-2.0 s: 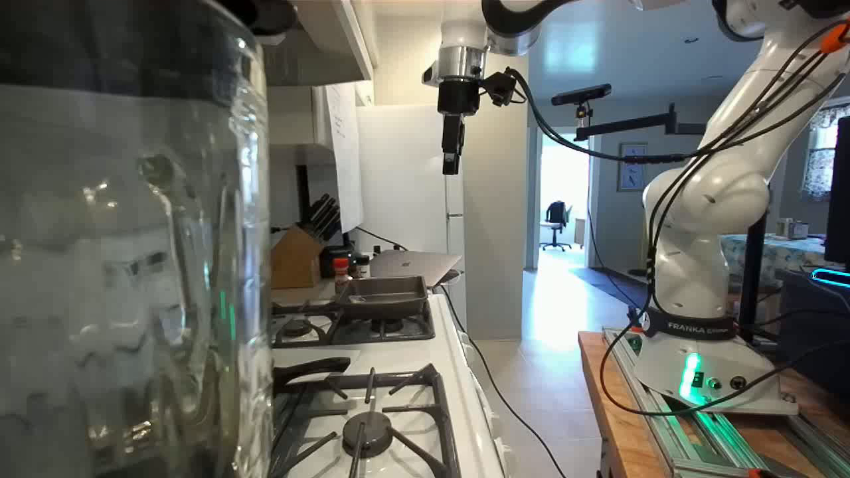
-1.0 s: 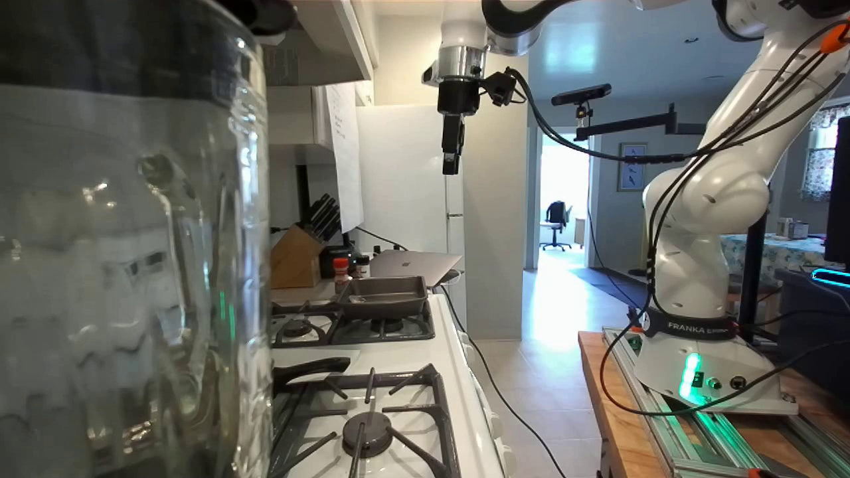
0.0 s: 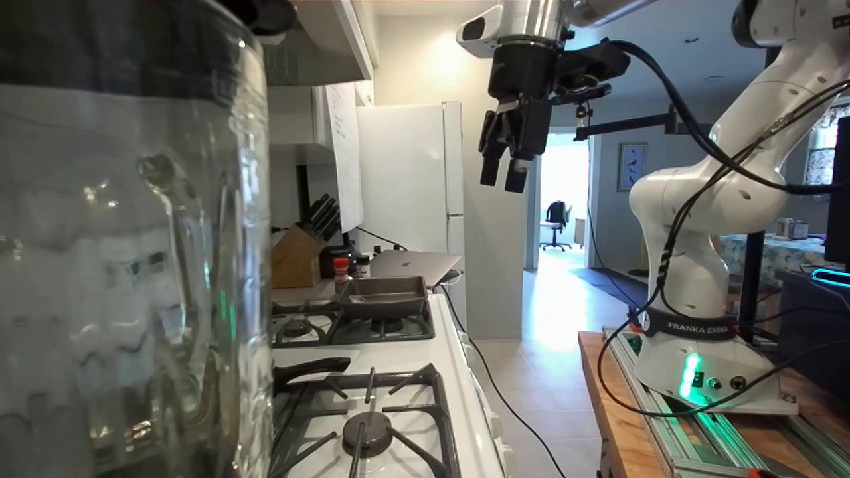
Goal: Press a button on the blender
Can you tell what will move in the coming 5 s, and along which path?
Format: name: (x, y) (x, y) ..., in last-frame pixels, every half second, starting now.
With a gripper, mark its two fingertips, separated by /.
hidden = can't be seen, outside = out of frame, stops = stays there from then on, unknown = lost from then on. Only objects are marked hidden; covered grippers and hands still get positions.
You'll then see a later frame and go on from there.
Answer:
gripper: (489, 186)/(513, 192) (479, 205)/(516, 213) (473, 255)/(512, 269) (476, 311)/(519, 340) (473, 314)/(515, 343) (466, 357)/(500, 400) (446, 416)/(456, 438) outside outside outside outside

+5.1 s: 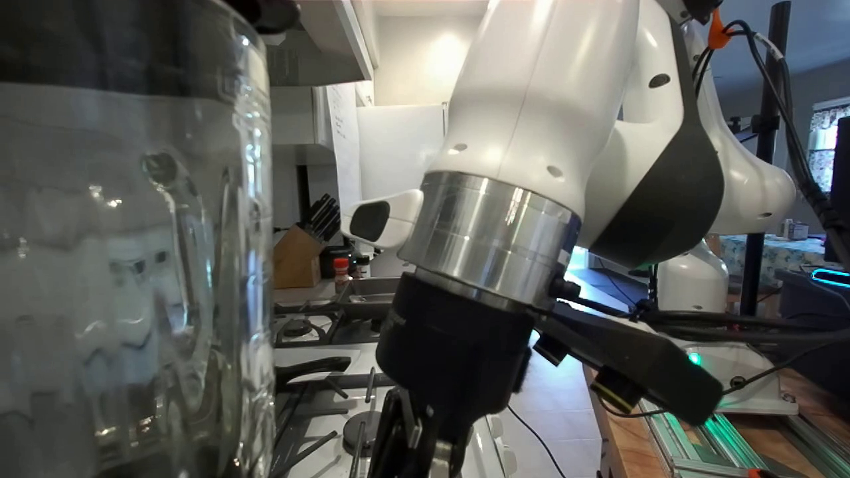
gripper: outside outside outside outside outside outside outside outside outside (409, 411)/(414, 432) (463, 270)/(493, 296)

